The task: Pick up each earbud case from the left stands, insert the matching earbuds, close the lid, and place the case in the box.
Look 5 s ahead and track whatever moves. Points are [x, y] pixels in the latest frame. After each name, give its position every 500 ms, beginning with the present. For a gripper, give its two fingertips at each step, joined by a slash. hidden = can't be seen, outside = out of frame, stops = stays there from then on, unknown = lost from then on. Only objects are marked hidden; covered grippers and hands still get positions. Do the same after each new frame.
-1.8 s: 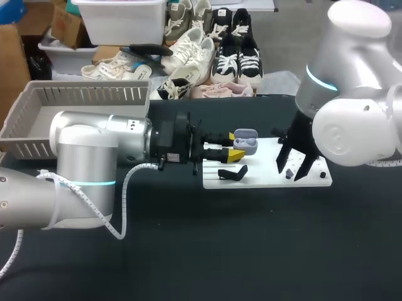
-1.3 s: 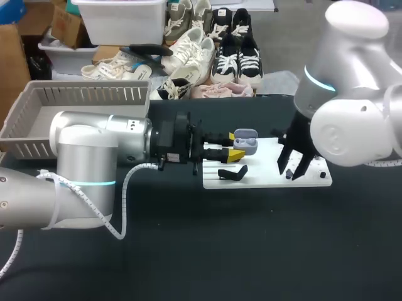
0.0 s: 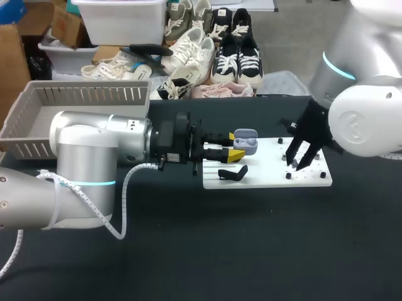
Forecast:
lavender earbud: [294, 164] [297, 165] [299, 167] [299, 162] [301, 136] [277, 128] [253, 125] [248, 126] [244, 129] [239, 131] [239, 133]
robot's right gripper: [291, 166]/[297, 169] [300, 168]/[306, 170] [297, 169]/[303, 170] [296, 168]/[303, 169] [301, 138]/[307, 138] [273, 127]/[279, 125] [246, 130]/[252, 128] [246, 127]/[253, 126] [243, 126]/[250, 124] [235, 133]/[241, 132] [236, 134]/[243, 133]

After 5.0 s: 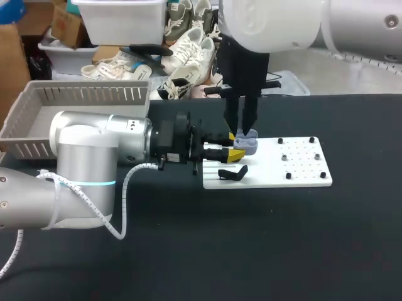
lavender earbud: [239, 133] [239, 134] [240, 135] [241, 136] [241, 137] [241, 138] [242, 141] [241, 142] [241, 142] [241, 142] hidden
robot's right gripper: [236, 134]/[243, 133] [236, 136]/[242, 135] [236, 137]/[243, 136] [238, 138]/[244, 137] [238, 139]/[245, 138] [238, 139]/[244, 138] [239, 142]/[245, 141] [233, 140]/[250, 137] [243, 118]/[281, 117] [252, 121]/[292, 122] [250, 130]/[290, 130]

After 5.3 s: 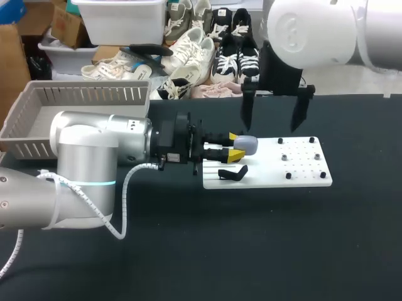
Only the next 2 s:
lavender earbud case: [246, 145] [246, 145] [216, 127] [171, 115] [126, 102]
robot's left gripper: [244, 143]/[244, 152] [243, 143]/[243, 152] [213, 125]/[214, 134] [150, 110]/[154, 117] [114, 102]/[120, 107]
robot's right gripper: [251, 128]/[291, 129] [272, 113]/[313, 116] [284, 121]/[325, 123] stops

